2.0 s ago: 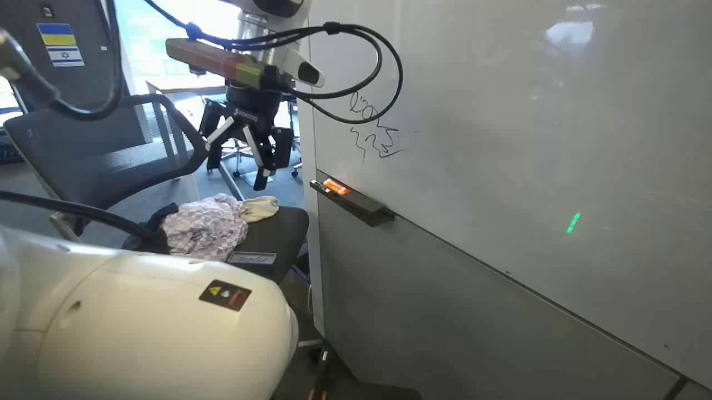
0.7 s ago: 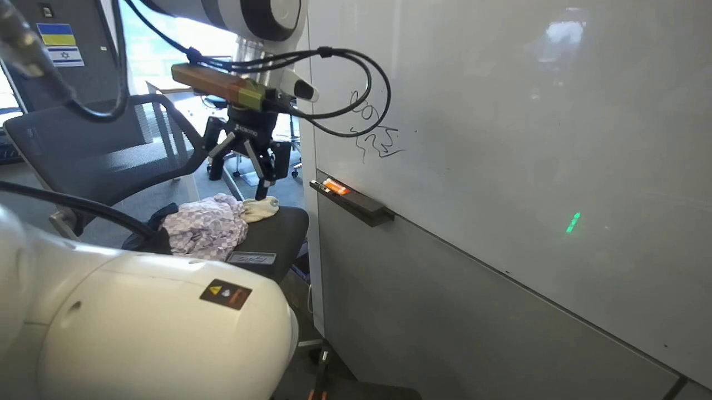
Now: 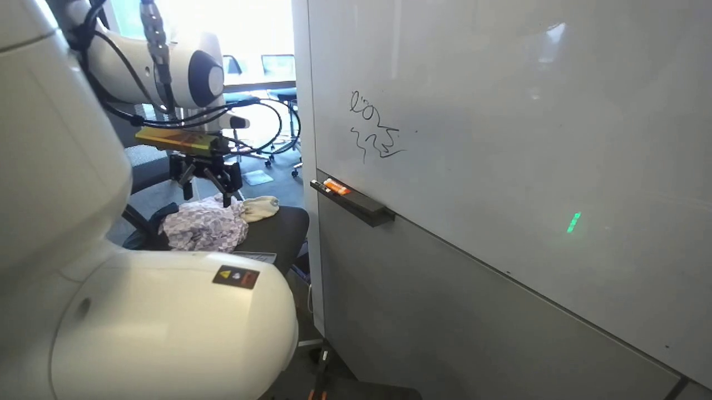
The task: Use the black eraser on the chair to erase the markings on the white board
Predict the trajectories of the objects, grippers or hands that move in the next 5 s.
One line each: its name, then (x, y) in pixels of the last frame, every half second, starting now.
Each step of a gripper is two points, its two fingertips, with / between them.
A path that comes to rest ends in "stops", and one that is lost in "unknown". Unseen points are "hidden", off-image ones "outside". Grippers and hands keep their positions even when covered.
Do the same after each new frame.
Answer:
black eraser: (251, 261) (251, 261) (251, 261) (251, 261) (251, 261) (251, 261) (251, 261) (251, 261) (251, 261) (251, 258) (250, 238)
gripper: (225, 206)/(189, 200) (234, 209)/(201, 206) (238, 219)/(216, 210) (232, 231)/(223, 217) (230, 239)/(233, 222) (232, 254)/(237, 235) (242, 262)/(247, 243) (246, 268)/(252, 249) (248, 268)/(252, 254) (248, 267)/(251, 256) (247, 248)/(248, 237)

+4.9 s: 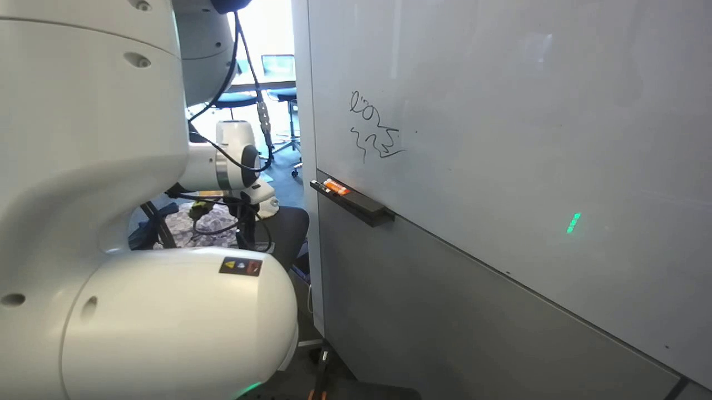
black eraser: (249, 251) (252, 201) (258, 155) (282, 136) (306, 117) (322, 108) (327, 109) (332, 111) (338, 113) (345, 114) (353, 115)
gripper: (247, 256)/(249, 245) (240, 215)/(239, 206) (257, 151)/(251, 145) (279, 126)/(269, 123) (311, 106)/(299, 105) (322, 113)/(308, 111) (323, 113)/(309, 110) (331, 119)/(319, 115) (339, 112)/(327, 109) (342, 115)/(331, 111) (352, 120)/(340, 114)

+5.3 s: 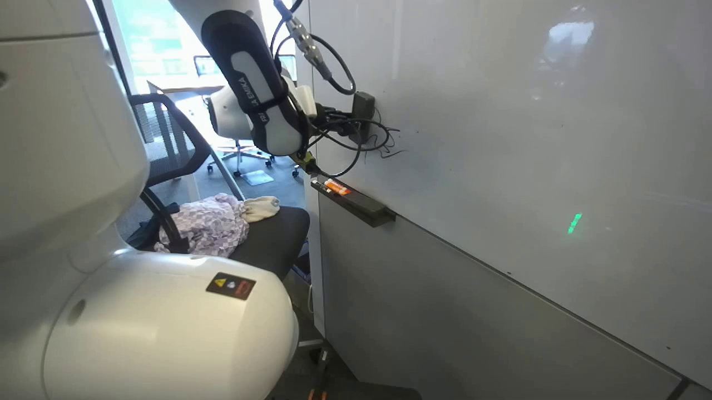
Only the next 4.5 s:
black eraser: (362, 118) (372, 125) (376, 130) (389, 144) (392, 150) (372, 142) (346, 133) (310, 153) (256, 206) (234, 234)
gripper: (360, 123)/(349, 117) (370, 131)/(359, 123) (372, 133)/(361, 124) (391, 159)/(381, 148) (398, 161)/(388, 150) (383, 150)/(373, 140) (347, 141)/(337, 130) (310, 154)/(299, 143) (255, 212)/(244, 202) (227, 252)/(215, 246)

